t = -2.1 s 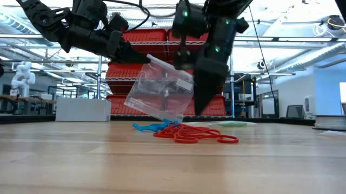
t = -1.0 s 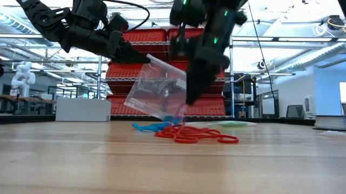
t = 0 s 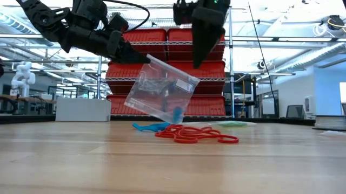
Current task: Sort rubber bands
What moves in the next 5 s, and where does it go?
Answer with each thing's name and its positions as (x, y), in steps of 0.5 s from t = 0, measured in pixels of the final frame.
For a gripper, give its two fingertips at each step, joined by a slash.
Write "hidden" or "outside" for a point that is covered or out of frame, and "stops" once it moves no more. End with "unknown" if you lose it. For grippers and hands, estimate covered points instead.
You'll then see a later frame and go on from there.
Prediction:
red rubber band: (188, 85) (205, 103) (232, 112) (242, 87) (223, 59) (194, 52) (185, 54) (181, 60) (177, 66) (173, 72) (170, 70)
blue rubber band: (177, 114) (194, 124) (201, 125) (221, 118) (220, 126) (218, 129) stops
robot's right gripper: (196, 67)/(196, 67) (210, 92)/(210, 92) (250, 110)/(250, 110) (247, 73)/(247, 73) (231, 45)/(231, 45) (191, 37)/(191, 37) (185, 42)/(185, 42) (181, 47)/(181, 47) (174, 64)/(174, 64) (169, 69)/(169, 69) (167, 69)/(168, 69)

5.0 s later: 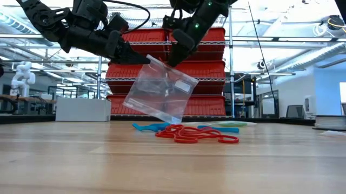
red rubber band: (170, 70) (169, 70) (174, 73) (173, 75) (172, 78) (170, 74) (170, 73) (169, 69) (169, 66) (170, 57) (171, 47)
robot's right gripper: (167, 69)/(168, 69) (169, 53)/(170, 54) (178, 62)/(178, 62) (170, 66)/(169, 69) (170, 69)/(170, 69) (171, 55)/(171, 55) (169, 52)/(170, 53) (167, 42)/(167, 42) (169, 44)/(169, 44) (172, 25)/(172, 25) (174, 22)/(174, 22)

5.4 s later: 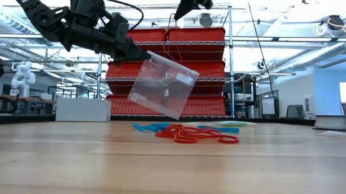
red rubber band: (172, 40) (172, 40) (173, 40) (174, 40) (174, 41) (176, 42) (176, 43) (177, 48) (175, 56) (173, 58) (175, 60)
robot's right gripper: (175, 18)/(175, 18) (175, 18)/(175, 18) (175, 18)/(175, 18) (175, 18)/(175, 18) (176, 20)/(176, 20) (176, 20)/(176, 20) (177, 22)/(177, 22) (176, 20)/(176, 20) (179, 43)/(179, 43) (178, 39)/(178, 39) (180, 40)/(180, 40)

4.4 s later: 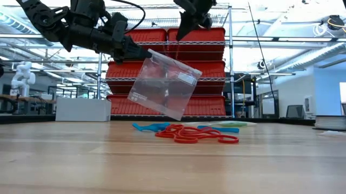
clear plastic zip bag: (164, 85) (165, 85) (165, 85) (163, 85) (154, 84) (166, 84) stops
red rubber band: (172, 57) (176, 59) (172, 64) (172, 65) (167, 61) (171, 56) (169, 62) (169, 63) (169, 63) (170, 63) (172, 53)
robot's right gripper: (177, 39)/(177, 39) (181, 41)/(181, 41) (174, 49)/(174, 49) (172, 63)/(172, 63) (170, 72)/(171, 73) (171, 57)/(173, 60) (173, 52)/(175, 55) (191, 56)/(191, 59) (177, 64)/(176, 61) (180, 73)/(179, 72) (170, 45)/(170, 45)

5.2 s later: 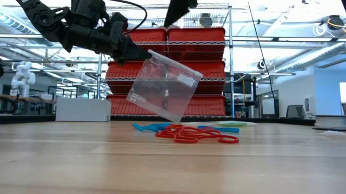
red rubber band: (174, 47) (174, 41) (175, 41) (176, 41) (176, 43) (178, 49) (170, 46) (162, 47) (164, 51) (168, 55) (179, 65)
robot's right gripper: (165, 26)/(165, 26) (168, 19)/(168, 19) (170, 19)/(170, 19) (170, 20)/(170, 20) (170, 22)/(170, 22) (170, 30)/(170, 30) (161, 23)/(161, 23) (153, 30)/(153, 30) (160, 37)/(160, 37) (169, 37)/(169, 37) (180, 56)/(180, 56)

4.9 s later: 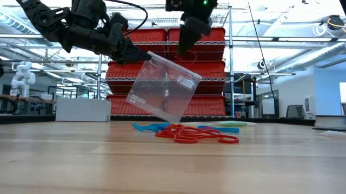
clear plastic zip bag: (164, 87) (162, 87) (161, 86) (160, 86) (162, 86) (163, 87) (164, 86) (164, 83) (164, 80) stops
red rubber band: (180, 64) (175, 69) (170, 74) (167, 80) (168, 87) (169, 94) (169, 97) (170, 95) (170, 93) stops
robot's right gripper: (180, 54)/(180, 54) (174, 59)/(174, 59) (168, 64)/(168, 64) (166, 66)/(166, 66) (165, 46)/(165, 48) (194, 49)/(194, 52) (205, 65)/(206, 68) (198, 76)/(200, 78) (192, 68)/(192, 68) (188, 60)/(188, 60) (192, 64)/(192, 64)

